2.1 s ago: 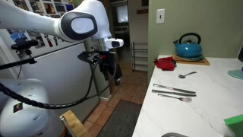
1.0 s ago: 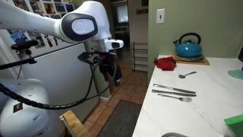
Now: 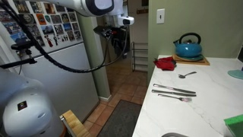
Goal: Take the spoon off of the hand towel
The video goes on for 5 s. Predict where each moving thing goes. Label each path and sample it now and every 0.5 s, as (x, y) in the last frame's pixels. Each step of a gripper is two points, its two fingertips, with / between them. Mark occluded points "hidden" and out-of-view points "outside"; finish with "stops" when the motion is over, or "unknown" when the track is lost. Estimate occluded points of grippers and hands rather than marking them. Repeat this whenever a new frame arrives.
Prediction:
gripper: (125, 59)/(117, 54) (140, 48)/(133, 45) (147, 45)/(138, 46) (152, 42)/(143, 46) (153, 43)/(144, 47) (156, 47)/(147, 52) (156, 50)/(147, 54) (157, 53)/(148, 57) (158, 55)/(151, 58) (158, 57)/(153, 59) (158, 58)/(154, 60)

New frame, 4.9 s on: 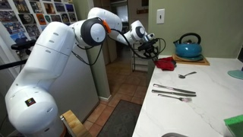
metal spoon: (162, 59) (163, 59) (163, 57) (167, 54) (170, 52) (176, 57) (179, 63) (179, 64) (180, 62) (182, 62) (183, 66)
gripper: (158, 58)/(154, 60) (157, 58)/(156, 59) (157, 57)/(157, 58) (157, 55)/(157, 55) (166, 50)/(166, 51) (171, 55)/(170, 56) (169, 64)/(169, 64) (168, 64)/(168, 64) (172, 62)/(171, 63) (175, 64)/(174, 65) (175, 67)/(175, 67)

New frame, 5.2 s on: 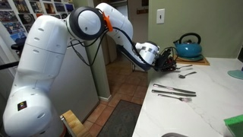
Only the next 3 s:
gripper: (175, 68)/(175, 69) (176, 70)/(176, 71) (177, 71)/(176, 72) (179, 68)/(175, 73) (178, 64)/(169, 73) (171, 59)/(161, 66) (164, 56)/(152, 59)

